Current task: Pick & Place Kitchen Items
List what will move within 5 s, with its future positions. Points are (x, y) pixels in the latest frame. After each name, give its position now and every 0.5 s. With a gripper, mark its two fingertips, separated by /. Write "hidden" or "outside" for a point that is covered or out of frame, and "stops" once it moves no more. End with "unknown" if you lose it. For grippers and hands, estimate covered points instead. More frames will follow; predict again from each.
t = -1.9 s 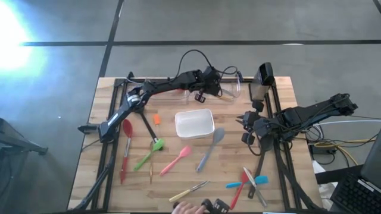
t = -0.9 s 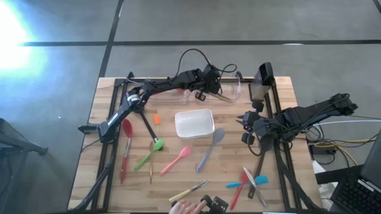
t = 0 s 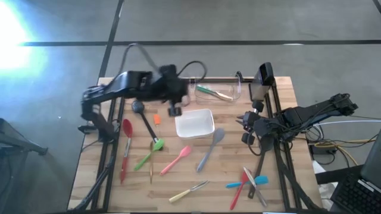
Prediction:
pink spoon: (176, 160) (176, 160) (176, 160) (176, 160) (176, 160) (176, 160) (176, 160) (176, 160) (176, 160) (179, 153) (183, 144)
robot's left gripper: (185, 88)/(186, 93) (171, 131)/(171, 135) (171, 154)/(171, 158) (179, 151)/(179, 161) (187, 142)/(185, 152) (189, 138)/(188, 147) (187, 142)/(186, 151) (185, 145)/(186, 154) (184, 149)/(184, 158) (183, 151)/(183, 157) (185, 158)/(185, 159)

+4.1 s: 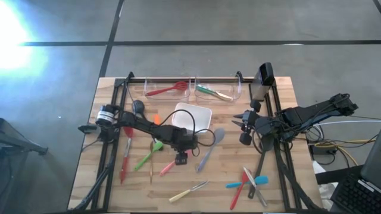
pink spoon: (176, 160) (180, 151) (183, 142) (187, 133) (190, 114) stops
robot's left gripper: (184, 149)/(184, 158) (183, 153)/(183, 157) (185, 158)/(185, 159) (194, 135)/(194, 136) (197, 111)/(197, 112) (198, 119)/(198, 120) (202, 114)/(198, 119) (193, 125)/(191, 133) (199, 137)/(198, 138) (203, 131)/(202, 131) (202, 133)/(202, 133)

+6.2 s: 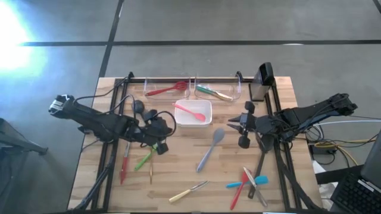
gray spoon: (211, 149) (211, 149) (211, 149) (211, 149) (212, 150) (215, 148) (221, 139) (223, 128) (216, 127) (210, 127) (207, 128)
robot's left gripper: (173, 130)/(173, 131) (171, 128)/(174, 135) (172, 127)/(175, 135) (171, 126)/(174, 135) (171, 125)/(173, 134) (171, 125)/(173, 134) (172, 123)/(175, 131) (182, 128)/(184, 136) (181, 132)/(182, 138) (182, 138)/(183, 143) (184, 139)/(185, 144)
robot's right gripper: (227, 125)/(228, 122) (218, 139)/(217, 132) (212, 153)/(209, 145) (209, 162)/(205, 156) (209, 165)/(206, 159) (211, 160)/(211, 158) (210, 145)/(210, 143) (212, 131)/(212, 129) (203, 132)/(203, 130) (197, 136)/(196, 134) (191, 137)/(190, 136)

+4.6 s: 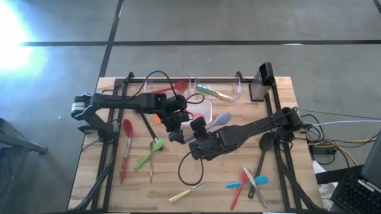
gray spoon: (209, 127) (206, 128) (202, 126) (192, 109) (181, 91) (166, 82) (167, 83) (167, 85) stops
robot's left gripper: (183, 139)/(184, 143) (183, 140)/(184, 144) (184, 142)/(184, 143) (183, 139)/(183, 140) (161, 102)/(162, 104) (146, 83)/(147, 85) (147, 85)/(147, 87) (149, 85)/(149, 87) (145, 77)/(145, 87) (140, 85)/(145, 95) (143, 108)/(150, 116)
robot's right gripper: (196, 136)/(195, 134) (191, 137)/(190, 136) (191, 137)/(190, 136) (198, 139)/(196, 130) (220, 132)/(221, 123) (237, 123)/(240, 114) (242, 122)/(247, 113) (243, 123)/(248, 115) (243, 123)/(247, 115) (241, 124)/(245, 116) (239, 125)/(243, 117)

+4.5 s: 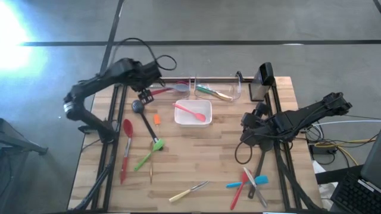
gold knife: (151, 162) (151, 162) (151, 162) (151, 162) (151, 162) (151, 162) (151, 162) (151, 162) (152, 155) (153, 151) (161, 148)
robot's left gripper: (139, 84)/(145, 94) (143, 106)/(149, 114) (149, 144)/(156, 151) (147, 154)/(155, 159) (150, 159)/(158, 164) (149, 161)/(157, 165) (149, 160)/(157, 164) (149, 158)/(157, 162) (152, 154)/(155, 155) (156, 152)/(156, 152) (167, 149)/(167, 149)

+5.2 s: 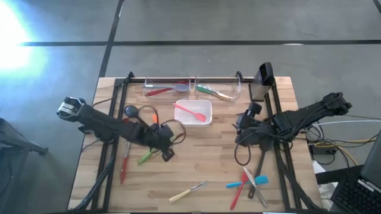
gold knife: (166, 146) (173, 139) (178, 134) (178, 134) (178, 134) (179, 134) (181, 132) (193, 126) (206, 118) (213, 111) (213, 110)
robot's left gripper: (172, 143)/(172, 143) (181, 137)/(181, 137) (182, 133)/(182, 134) (182, 134)/(182, 134) (183, 134)/(183, 135) (183, 134)/(183, 134) (183, 134)/(184, 134) (183, 126)/(185, 127) (180, 114)/(182, 116) stops
robot's right gripper: (232, 124)/(236, 115) (214, 133)/(214, 124) (198, 134)/(197, 126) (192, 131)/(190, 123) (191, 129)/(190, 124) (190, 127)/(190, 125) (190, 126)/(190, 126) (206, 125)/(206, 124) (215, 115)/(215, 115) (218, 108)/(218, 108) (215, 109)/(215, 109)

